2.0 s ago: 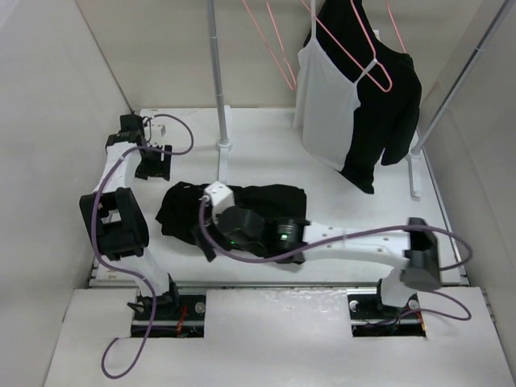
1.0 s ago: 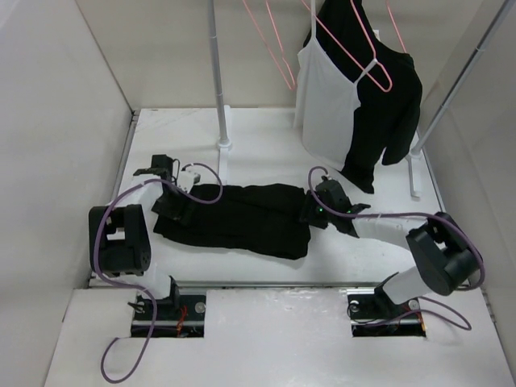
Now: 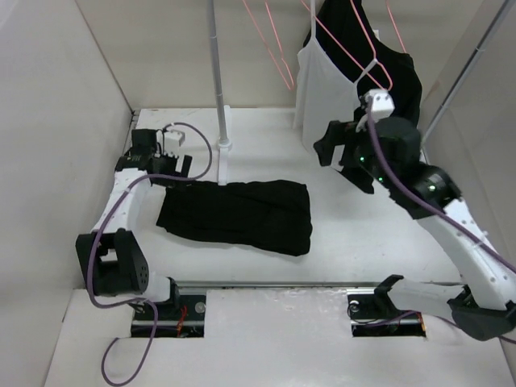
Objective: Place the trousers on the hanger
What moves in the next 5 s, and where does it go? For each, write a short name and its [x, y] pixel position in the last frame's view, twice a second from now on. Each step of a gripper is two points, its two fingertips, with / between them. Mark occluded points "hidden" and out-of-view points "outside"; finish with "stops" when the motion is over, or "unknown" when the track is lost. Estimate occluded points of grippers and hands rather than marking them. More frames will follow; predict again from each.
pink wire hanger: [268, 31] [268, 31] [268, 31] [265, 31] [267, 31] [270, 34] [270, 74] [261, 140] [257, 157] [254, 171] [252, 182]
robot's left gripper: [160, 177]/[186, 184] [135, 150]/[168, 149] [128, 146]/[162, 142] [131, 158]/[164, 155] [131, 164]/[164, 160] [134, 165]/[167, 163] [150, 115]/[184, 122] [205, 109]/[226, 111] [224, 103]/[248, 104] [225, 119]/[247, 120] [240, 130]/[242, 130]
robot's right gripper: [315, 144]/[346, 139] [285, 84]/[319, 74] [255, 39]/[284, 36] [267, 31]/[267, 31] [269, 20]/[269, 20] [272, 41]/[272, 41] [286, 85]/[286, 85] [262, 157]/[262, 157] [257, 173]/[257, 173] [253, 179]/[253, 179] [248, 181]/[248, 181]

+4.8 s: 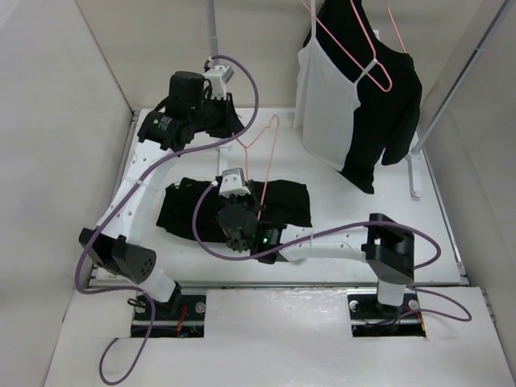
black trousers: [237, 214] [237, 214] [237, 214] [239, 216] [241, 216] [243, 216] [243, 216] [231, 216] [224, 215] stops
pink wire hanger: [258, 171] [241, 201] [228, 211] [230, 216] [244, 211] [254, 214] [253, 219] [251, 221] [243, 222] stops
robot's left gripper: [242, 127]/[243, 128] [230, 157]/[232, 157] [212, 179]/[214, 179] [212, 191]/[213, 190] [224, 185]/[225, 184] [234, 183]/[235, 183] [229, 194]/[230, 194] [226, 194]/[228, 194] [223, 193]/[224, 193] stops
robot's right gripper: [250, 179]/[250, 179] [229, 206]/[257, 195] [275, 203]/[301, 203] [288, 205]/[309, 212] [287, 213]/[307, 221] [295, 208]/[317, 217] [294, 216]/[294, 216] [244, 210]/[244, 210] [228, 223]/[236, 223] [232, 213]/[254, 210] [265, 194]/[265, 194]

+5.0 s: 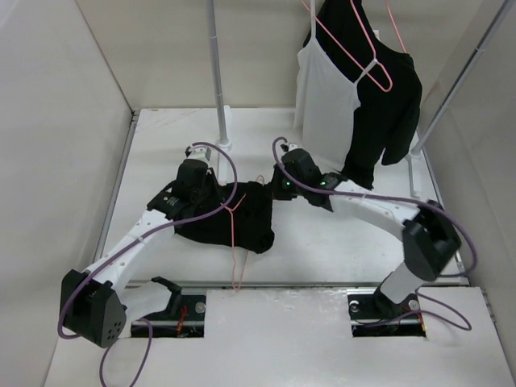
black trousers: [226, 215] [223, 214] [218, 213] [220, 212] [219, 212] [213, 212] [213, 212] [215, 212] [216, 211] [218, 211] [222, 212]
pink wire hanger: [244, 226] [242, 222] [240, 218] [242, 218] [243, 218] [243, 216] [246, 213] [247, 213] [248, 213] [251, 212] [260, 214]
robot's left gripper: [222, 193]/[223, 193] [223, 191]/[224, 191] [227, 186]/[228, 186] [226, 188]/[227, 188] [227, 187]/[228, 187] [234, 186]/[235, 186] [235, 184]/[236, 184] [232, 186]/[233, 186] [233, 187]/[235, 186] [220, 187]/[248, 183] [193, 163]/[224, 180]
robot's right gripper: [265, 194]/[265, 194] [242, 200]/[242, 200] [233, 203]/[233, 203] [246, 204]/[258, 202] [257, 216]/[257, 216] [221, 229]/[221, 229] [234, 216]/[241, 217] [258, 205]/[272, 203] [236, 215]/[248, 213] [240, 214]/[240, 214] [256, 212]/[256, 212]

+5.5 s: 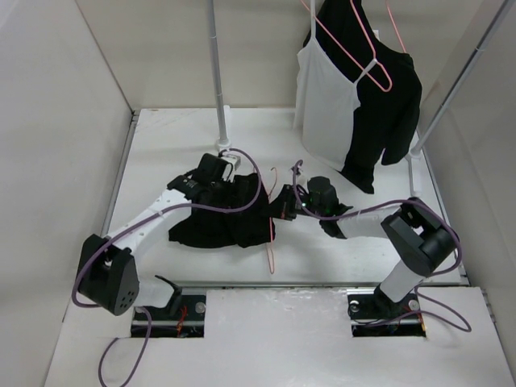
black trousers: [226, 212] [225, 211] [225, 204] [234, 194] [252, 200] [277, 189] [290, 158] [274, 126] [275, 141] [266, 140] [271, 133]
pink wire hanger: [269, 216] [273, 216] [274, 209] [275, 201] [291, 197] [298, 172] [297, 129] [276, 82] [270, 91] [270, 90] [274, 89]
robot's left gripper: [215, 203]/[242, 210] [232, 216]/[237, 217] [245, 172]/[247, 173] [240, 163]/[242, 163] [222, 198]/[230, 201] [210, 200]/[235, 206] [184, 149]/[213, 154] [179, 162]/[208, 164] [210, 102]/[237, 128] [261, 119]/[285, 141] [266, 115]/[267, 116]
robot's right gripper: [260, 213]/[260, 213] [260, 212]/[260, 212] [268, 206]/[268, 206] [268, 197]/[268, 197] [288, 194]/[288, 194] [288, 171]/[288, 171] [287, 130]/[287, 130] [258, 70]/[258, 70] [259, 90]/[260, 90] [260, 86]/[260, 86] [259, 80]/[259, 80]

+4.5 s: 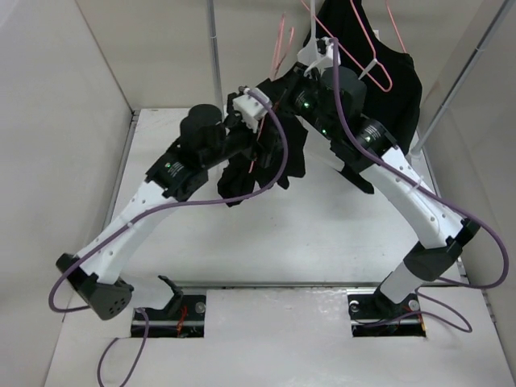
black trousers: [266, 139] [271, 133] [260, 131] [259, 103] [262, 81] [241, 74] [246, 68] [245, 71] [245, 72] [246, 68] [246, 67]
pink wire hanger: [270, 90] [274, 89] [267, 82] [258, 56] [251, 33] [229, 27] [231, 24] [231, 29] [232, 33] stops
robot's left gripper: [261, 119]/[285, 141] [266, 115]/[267, 116] [260, 100]/[261, 101] [251, 60]/[253, 60] [253, 36]/[255, 36] [232, 33]/[234, 33] [232, 33]/[233, 33] [233, 45]/[235, 45] [229, 46]/[242, 47] [219, 43]/[252, 46] [198, 40]/[239, 45]
robot's right gripper: [260, 86]/[260, 86] [259, 80]/[259, 80] [245, 76]/[269, 84] [292, 79]/[316, 86] [308, 103]/[332, 110] [309, 113]/[333, 119] [314, 118]/[337, 126] [318, 120]/[340, 128] [314, 122]/[336, 130] [313, 123]/[336, 131] [310, 126]/[334, 134]

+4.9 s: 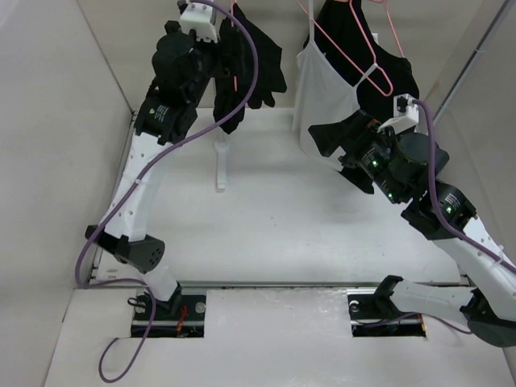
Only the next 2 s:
robot's left gripper: [203, 41]/[243, 45] [162, 75]/[204, 76] [113, 162]/[150, 148] [123, 171]/[158, 158] [124, 172]/[159, 158]
robot's right gripper: [312, 125]/[335, 133] [344, 140]/[370, 149] outside [470, 196]/[490, 215] [472, 199]/[491, 216]

